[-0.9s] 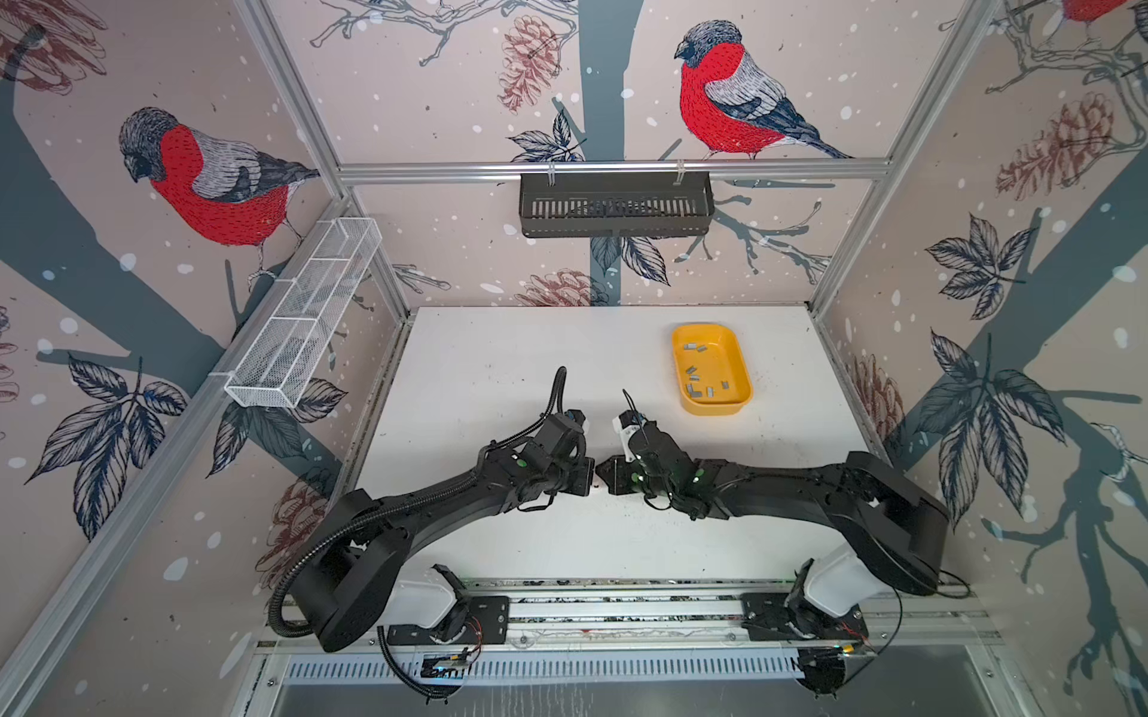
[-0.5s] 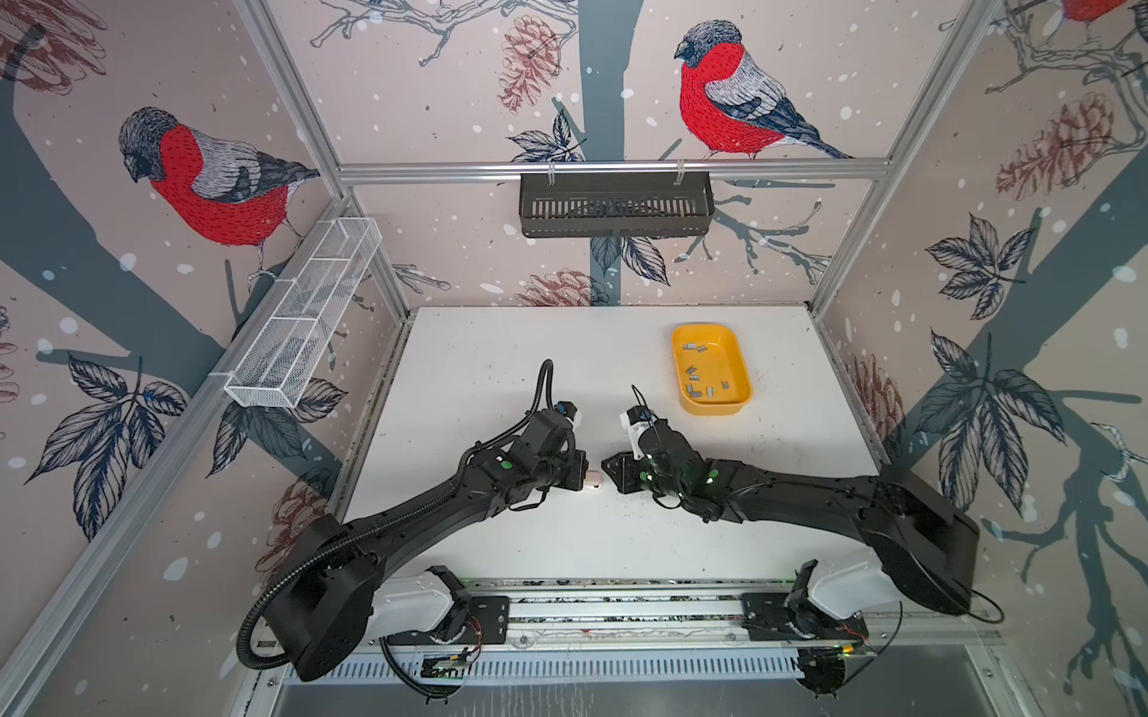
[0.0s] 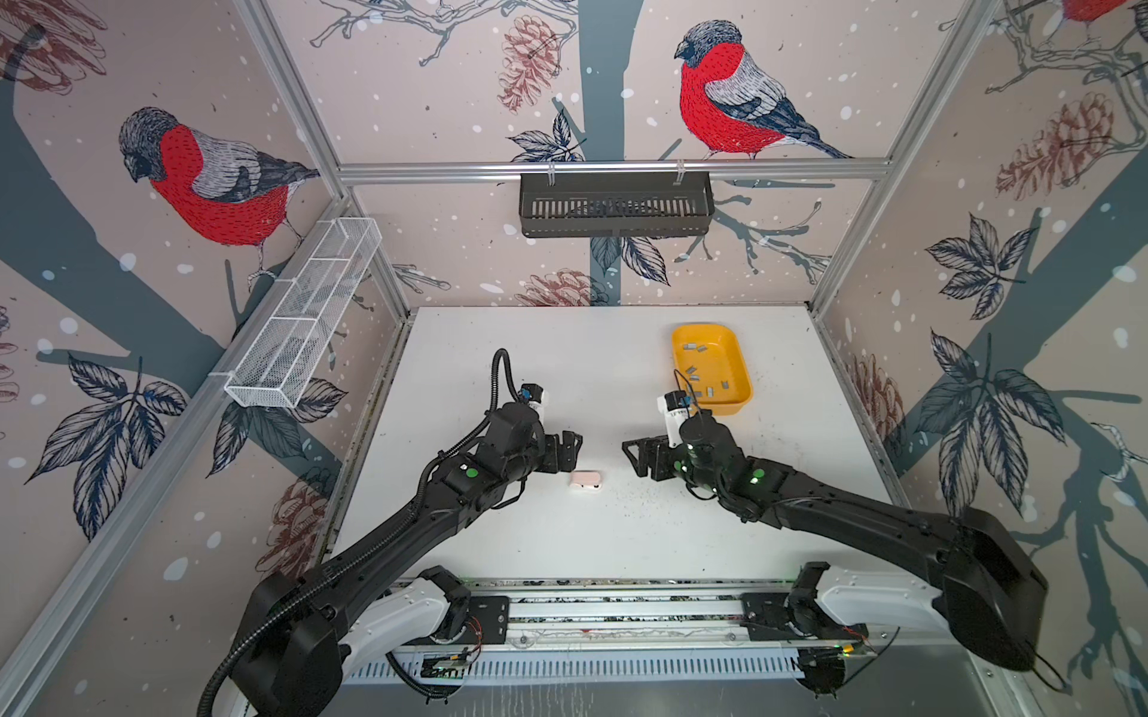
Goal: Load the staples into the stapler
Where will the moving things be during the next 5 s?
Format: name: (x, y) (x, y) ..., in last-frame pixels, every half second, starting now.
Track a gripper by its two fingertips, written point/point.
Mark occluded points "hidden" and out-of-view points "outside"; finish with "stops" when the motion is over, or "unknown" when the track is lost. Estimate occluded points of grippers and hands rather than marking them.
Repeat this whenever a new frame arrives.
robot's left gripper: (540, 436)/(580, 439) (493, 414)/(538, 411) (458, 421)/(504, 414) (450, 422)/(496, 417) (450, 412)/(495, 411) (455, 408)/(499, 409) (448, 401)/(491, 399) stops
robot's right gripper: (624, 445)/(654, 440) (696, 410)/(737, 415) (749, 407)/(792, 424) (763, 410)/(809, 428) (777, 413)/(825, 430) (769, 412)/(818, 424) (763, 408)/(810, 418) (759, 406)/(806, 414) (755, 406)/(803, 410) (747, 403)/(792, 401) (754, 396)/(799, 401)

